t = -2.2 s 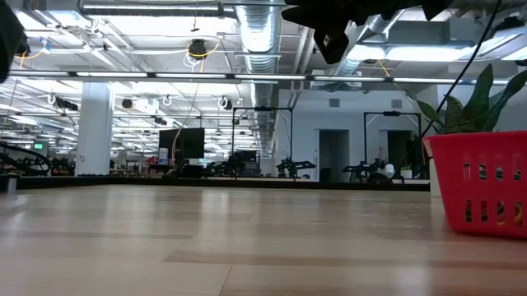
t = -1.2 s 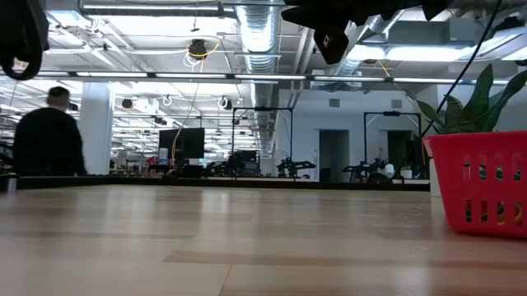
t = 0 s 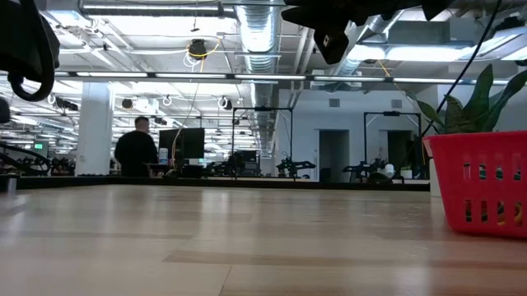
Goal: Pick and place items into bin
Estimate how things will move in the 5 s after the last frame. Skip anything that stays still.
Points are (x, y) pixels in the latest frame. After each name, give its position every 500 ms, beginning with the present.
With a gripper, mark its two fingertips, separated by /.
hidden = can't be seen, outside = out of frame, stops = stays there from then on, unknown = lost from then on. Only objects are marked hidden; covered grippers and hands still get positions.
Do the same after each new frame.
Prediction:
red cable: hidden (144, 125) (355, 106) (469, 101) hidden hidden hidden hidden hidden hidden hidden
robot's left gripper: outside (214, 59)/(214, 59) (395, 4)/(395, 4) (524, 25)/(524, 25) (517, 37)/outside outside outside (137, 6)/outside (155, 36)/(146, 22) outside outside
robot's right gripper: (285, 2)/(283, 15) outside outside outside outside outside outside outside/(283, 9) outside/(280, 3) outside outside/(385, 1)

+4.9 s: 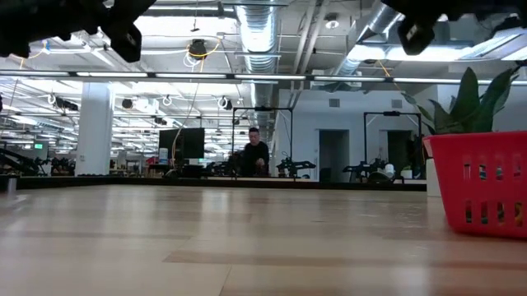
robot's left gripper: outside outside outside outside (133, 14)/(125, 2) (136, 59)/(130, 48) (135, 87)/(130, 77) stops
robot's right gripper: outside (411, 17)/(404, 28) (432, 21)/(423, 32) (437, 20)/(427, 31) (437, 19)/(427, 30) (437, 21)/(427, 32) (437, 24)/(427, 35) stops

